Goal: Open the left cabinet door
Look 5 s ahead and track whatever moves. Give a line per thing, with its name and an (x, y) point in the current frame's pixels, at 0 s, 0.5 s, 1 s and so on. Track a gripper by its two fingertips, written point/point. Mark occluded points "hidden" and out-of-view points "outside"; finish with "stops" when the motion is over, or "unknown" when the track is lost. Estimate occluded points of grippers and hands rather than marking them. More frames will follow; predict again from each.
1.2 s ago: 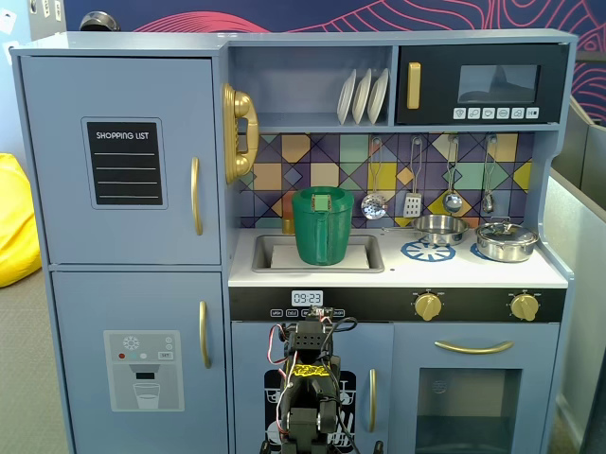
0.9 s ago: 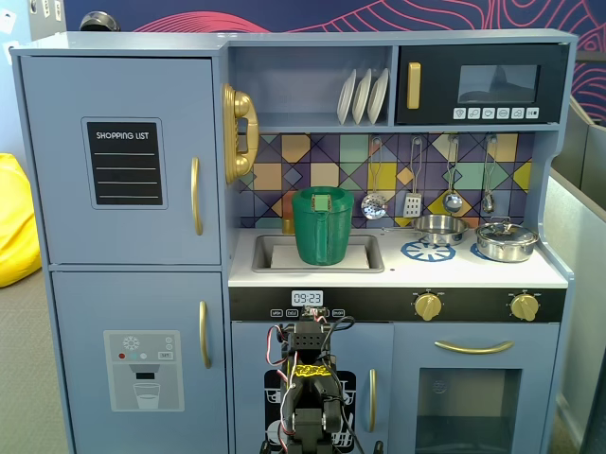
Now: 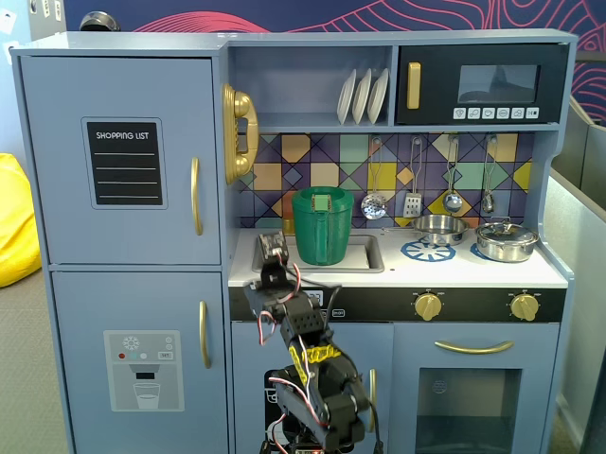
blue cabinet door with shopping list: (125, 162) (125, 162) (125, 162) (122, 165) (116, 169) (114, 171) (115, 171) (115, 170) (103, 175) (94, 178) (93, 178)
gripper: (261, 280)/(260, 280) (233, 217)/(232, 217) (205, 199)/(197, 202) (181, 202)/(173, 206) (147, 209)/(140, 215) (173, 205)/(166, 210) (238, 205)/(230, 208) (235, 219)/(228, 222) (189, 219)/(184, 223) (169, 224)/(165, 227) (258, 249)/(253, 250)

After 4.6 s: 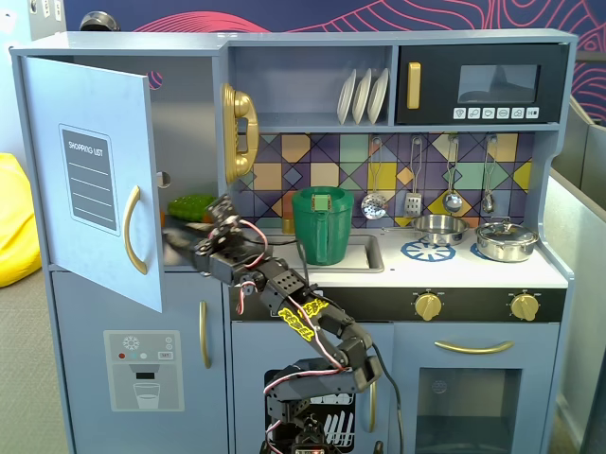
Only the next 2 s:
gripper: (180, 221)/(175, 224) (287, 274)/(282, 274) (327, 380)/(324, 380) (329, 407)/(328, 407) (328, 408)/(327, 408)

